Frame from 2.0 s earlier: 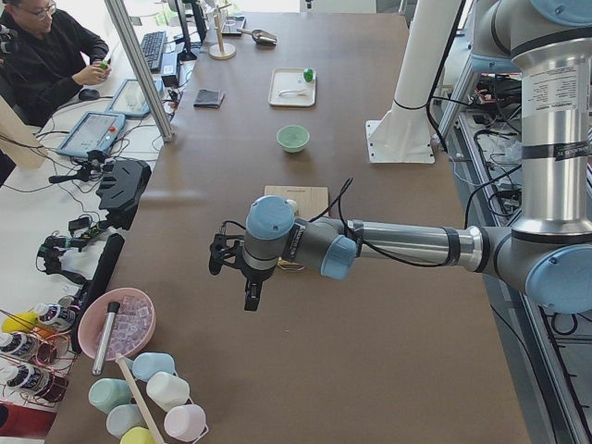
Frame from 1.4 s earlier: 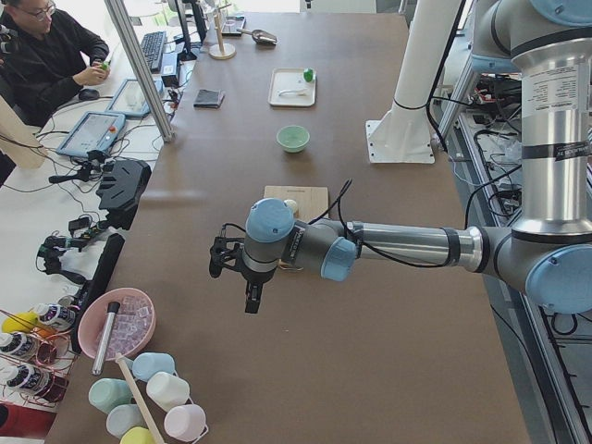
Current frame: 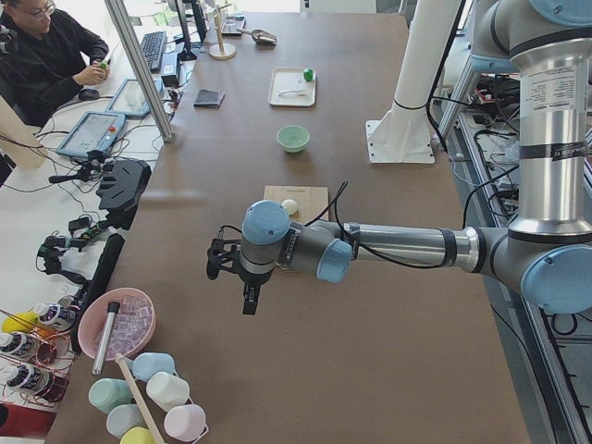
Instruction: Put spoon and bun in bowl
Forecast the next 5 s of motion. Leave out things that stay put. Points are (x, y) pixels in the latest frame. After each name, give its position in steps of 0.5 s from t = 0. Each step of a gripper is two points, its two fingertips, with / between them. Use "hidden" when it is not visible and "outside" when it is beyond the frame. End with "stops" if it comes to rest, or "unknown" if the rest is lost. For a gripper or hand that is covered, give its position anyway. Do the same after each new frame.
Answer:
left gripper: (248, 314)/(251, 311) (239, 275)/(241, 272) (230, 236)/(231, 233) (234, 217)/(235, 214) (244, 207)/(245, 204) (253, 197)/(254, 194) (256, 195)/(257, 192) stops
right gripper: (307, 7)/(307, 6) (299, 10)/(299, 8) (291, 13)/(291, 11) (288, 27)/(288, 25) (286, 46)/(286, 44) (285, 66)/(285, 63) (285, 79)/(285, 76) (286, 90)/(286, 87) (286, 96)/(286, 92) stops

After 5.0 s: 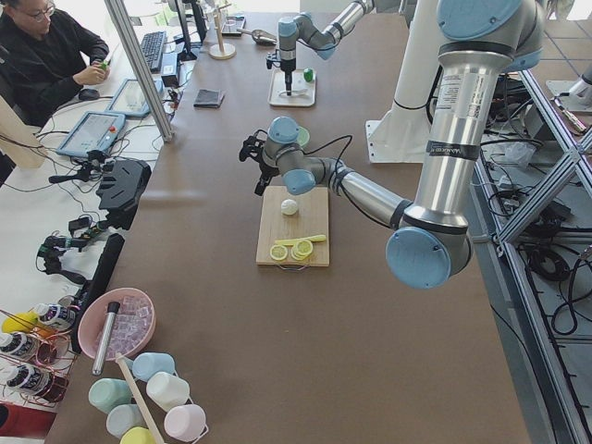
white spoon: (293, 92) (293, 89) (293, 86) (292, 82) (291, 89) (290, 99) (289, 109) hidden hidden hidden hidden
white bun: (290, 206) (290, 206) (290, 206) (290, 206) (288, 197) (285, 186) (283, 175) (282, 172) (280, 164) (286, 155) (292, 147)
left gripper: (258, 195)/(259, 192) (259, 197)/(260, 194) (264, 201)/(266, 197) (281, 212)/(284, 203) (283, 204)/(286, 195) (282, 192)/(285, 183) (281, 180)/(284, 172) (280, 177)/(283, 169) (279, 169)/(281, 161) (284, 158)/(286, 152) (290, 147)/(292, 143)
right gripper: (289, 95)/(289, 92) (289, 92)/(289, 89) (288, 88)/(288, 85) (287, 84)/(287, 81) (286, 91)/(286, 89) (285, 101)/(285, 99) (284, 111)/(284, 109) (282, 123)/(282, 120) (279, 125)/(279, 121) (278, 108)/(278, 105) (277, 90)/(277, 87)

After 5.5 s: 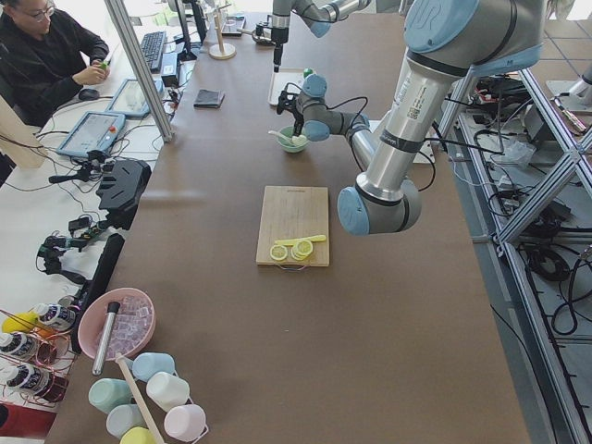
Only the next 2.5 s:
left gripper: (295, 137)/(298, 134) (273, 158)/(275, 156) (251, 180)/(253, 177) (239, 211)/(240, 208) (240, 255)/(243, 252) (242, 300)/(245, 296)
right gripper: (277, 72)/(277, 69) (280, 57)/(280, 55) (283, 42)/(283, 40) (286, 31)/(286, 29) (289, 26)/(289, 24) (292, 20)/(292, 18)

